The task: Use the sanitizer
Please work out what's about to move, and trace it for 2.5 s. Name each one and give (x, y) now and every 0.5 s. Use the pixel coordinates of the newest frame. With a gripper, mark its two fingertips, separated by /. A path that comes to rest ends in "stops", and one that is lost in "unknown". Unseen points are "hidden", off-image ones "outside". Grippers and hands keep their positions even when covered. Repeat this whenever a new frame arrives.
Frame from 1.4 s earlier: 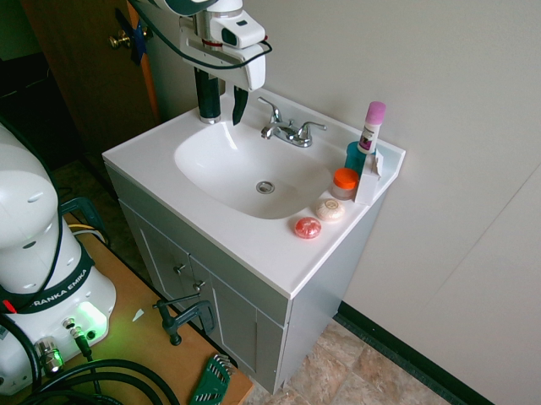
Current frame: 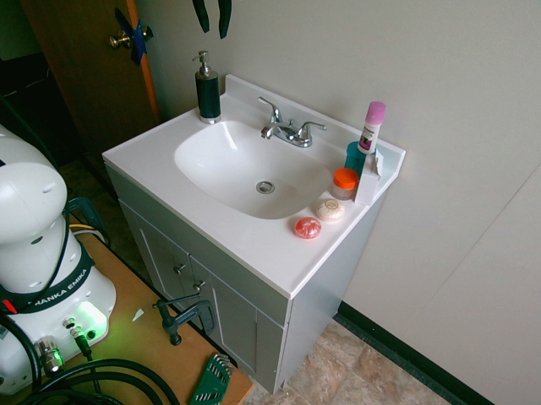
robot gripper: (206, 32)/(222, 38) (206, 36)/(213, 38) (205, 47)/(207, 48) (203, 53)/(205, 54) stops

